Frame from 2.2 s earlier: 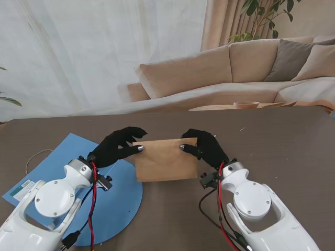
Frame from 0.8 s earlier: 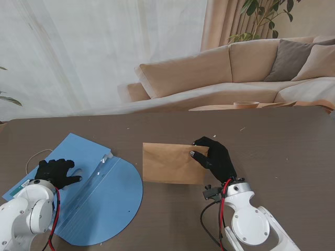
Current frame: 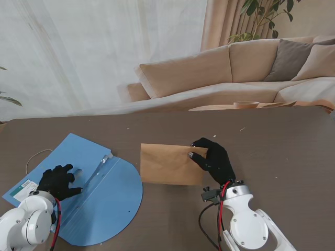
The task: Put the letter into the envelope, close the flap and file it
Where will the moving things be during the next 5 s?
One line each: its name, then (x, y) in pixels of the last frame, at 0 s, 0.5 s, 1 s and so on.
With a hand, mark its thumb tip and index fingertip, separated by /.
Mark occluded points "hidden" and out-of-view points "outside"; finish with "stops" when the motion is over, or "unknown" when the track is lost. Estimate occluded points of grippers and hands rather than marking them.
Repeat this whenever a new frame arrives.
brown paper envelope: (173, 165) (173, 164) (173, 164) (172, 164) (172, 164) (172, 164) (172, 164) (171, 164) (169, 165) (166, 167) (151, 162)
blue expanding file folder: (78, 190) (82, 193) (82, 192) (82, 190) (82, 190) (81, 191) (83, 192) (83, 192) (86, 191) (90, 189) (100, 189)
left black-gloved robot hand: (82, 190)/(72, 166) (85, 196)/(75, 168) (83, 196)/(74, 167) (82, 193)/(74, 165) (81, 193)/(74, 165) (81, 194)/(74, 167) (83, 197)/(73, 168) (81, 194)/(74, 166) (82, 188)/(75, 164) (84, 179)/(77, 163) (91, 169)/(85, 156)
right black-gloved robot hand: (189, 154)/(191, 146) (189, 154)/(191, 145) (189, 153)/(191, 145) (189, 153)/(191, 145) (189, 153)/(191, 145) (189, 153)/(191, 145) (188, 153)/(191, 145) (188, 153)/(190, 145) (186, 154)/(187, 145) (182, 155)/(183, 146) (164, 150)/(163, 144)

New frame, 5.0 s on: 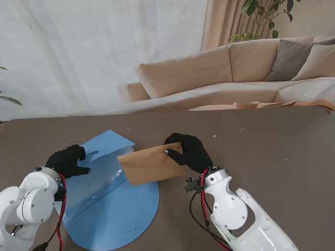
brown paper envelope: (152, 163) (143, 154) (138, 150) (137, 150) (137, 149) (136, 149) (134, 151) (129, 147) (128, 149) (127, 152) (126, 157)
blue expanding file folder: (99, 189) (109, 188) (110, 188) (109, 187) (108, 186) (108, 184) (111, 185) (120, 184) (123, 185) (128, 187) (136, 188)
left black-gloved robot hand: (90, 171)/(84, 157) (97, 156)/(91, 149) (100, 152)/(96, 144) (97, 150)/(101, 141) (99, 151)/(104, 139) (98, 151)/(104, 140) (102, 153)/(106, 140) (103, 148)/(109, 136) (106, 148)/(111, 135) (111, 147)/(114, 135) (118, 147)/(120, 135)
right black-gloved robot hand: (165, 151)/(164, 144) (153, 142)/(150, 137) (149, 138)/(146, 134) (149, 137)/(146, 133) (149, 137)/(146, 132) (149, 137)/(146, 133) (146, 139)/(143, 135) (144, 136)/(140, 132) (141, 137)/(133, 137) (141, 138)/(134, 139) (140, 142)/(133, 143)

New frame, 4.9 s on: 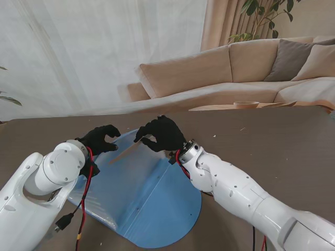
brown paper envelope: (128, 155) (122, 162) (122, 164) (121, 166) (121, 166) (121, 166) (121, 166) (122, 164) (119, 159) (114, 156) (112, 159)
blue expanding file folder: (135, 188) (138, 190) (140, 192) (140, 192) (140, 191) (140, 191) (140, 191) (142, 191) (138, 187) (131, 184) (128, 182)
left black-gloved robot hand: (117, 147)/(119, 135) (120, 147)/(123, 135) (122, 147)/(124, 134) (122, 147)/(125, 134) (121, 146)/(124, 134) (120, 146)/(124, 133) (123, 146)/(126, 134) (122, 143)/(125, 131) (115, 138)/(118, 125) (112, 142)/(115, 129) (116, 154)/(119, 140)
right black-gloved robot hand: (142, 140)/(135, 141) (135, 146)/(128, 149) (134, 148)/(126, 146) (135, 147)/(127, 145) (140, 152)/(131, 147) (143, 151)/(137, 149) (139, 150)/(133, 145) (136, 150)/(126, 139) (142, 146)/(130, 129) (160, 147)/(152, 127) (176, 152)/(170, 132)

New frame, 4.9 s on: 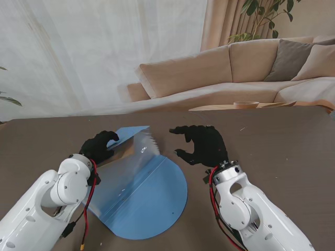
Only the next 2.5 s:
brown paper envelope: (111, 158) (112, 163) (113, 166) stops
blue expanding file folder: (129, 183) (125, 181) stops
left black-gloved robot hand: (114, 152)/(118, 139) (125, 164)/(126, 145) (129, 174)/(130, 151) (126, 180)/(127, 155) (126, 176)/(127, 153) (129, 170)/(129, 148)
right black-gloved robot hand: (175, 151)/(170, 131) (176, 154)/(172, 135) (171, 158)/(168, 139) (165, 163)/(162, 143) (166, 167)/(165, 145) (167, 167)/(166, 144)

